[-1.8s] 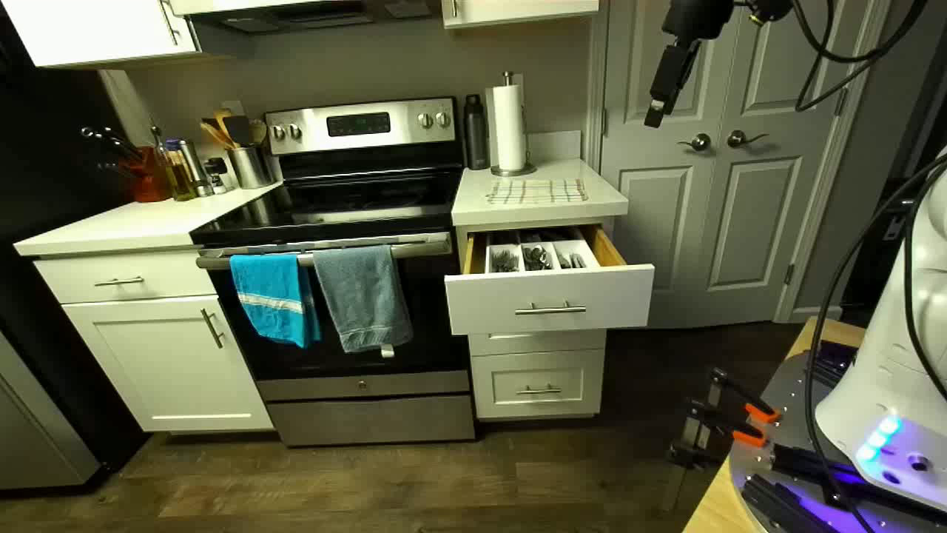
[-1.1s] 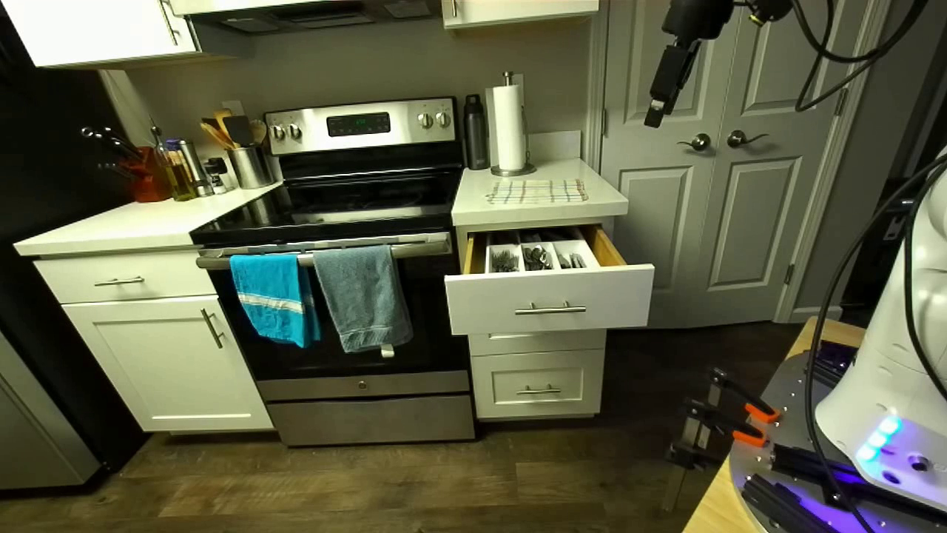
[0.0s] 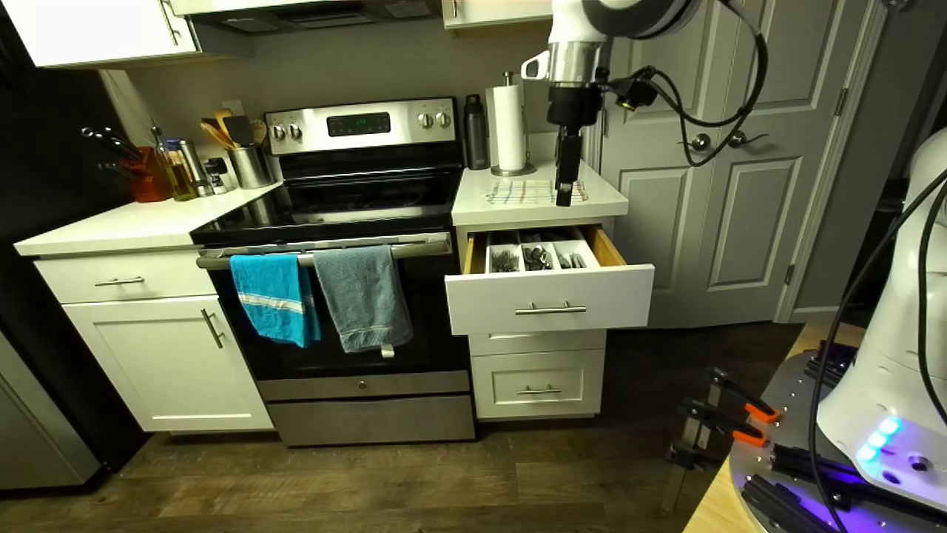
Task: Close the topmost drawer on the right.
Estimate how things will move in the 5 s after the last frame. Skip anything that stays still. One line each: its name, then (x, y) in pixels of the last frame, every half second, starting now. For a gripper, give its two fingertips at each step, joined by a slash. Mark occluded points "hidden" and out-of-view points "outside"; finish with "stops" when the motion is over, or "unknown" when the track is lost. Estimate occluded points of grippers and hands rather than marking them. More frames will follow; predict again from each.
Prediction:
gripper: (563, 188)/(564, 203) (541, 226)/(545, 241) (533, 259)/(537, 276) (525, 272)/(529, 290) (529, 280)/(532, 297) (531, 281)/(534, 298) (529, 261)/(532, 278) (527, 258)/(526, 273) (518, 264)/(516, 278) (527, 271)/(524, 286) (534, 267)/(531, 282)

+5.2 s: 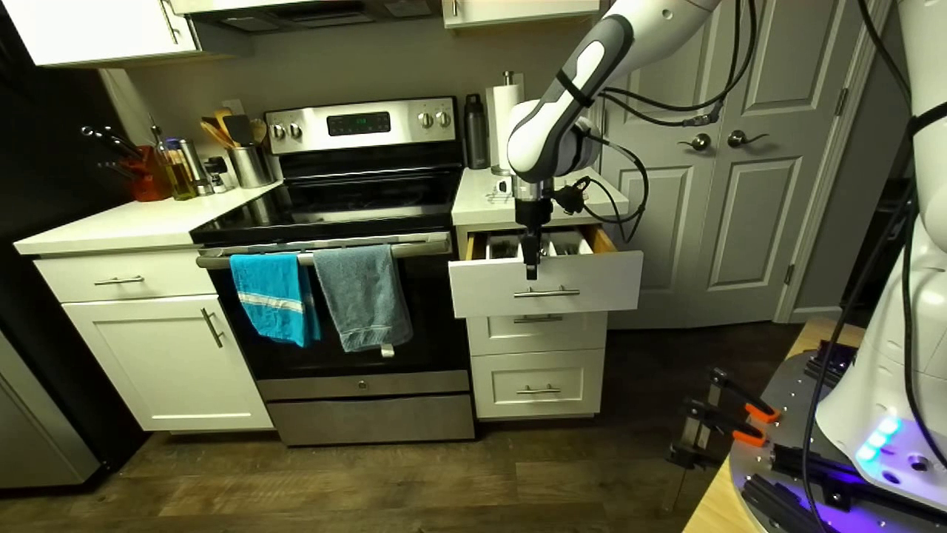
white cutlery drawer: (542, 269) (540, 266) (540, 264) (540, 264) (540, 264) (540, 264) (540, 264) (540, 263) (539, 261) (538, 257) (537, 251)
gripper: (536, 264)/(533, 279) (544, 258)/(539, 273) (543, 236)/(537, 250) (533, 223)/(525, 237) (530, 254)/(526, 268) (542, 271)/(540, 286) (541, 271)/(539, 286) (535, 290)/(532, 306) (524, 292)/(523, 310) (521, 281)/(519, 298) (529, 257)/(524, 275)

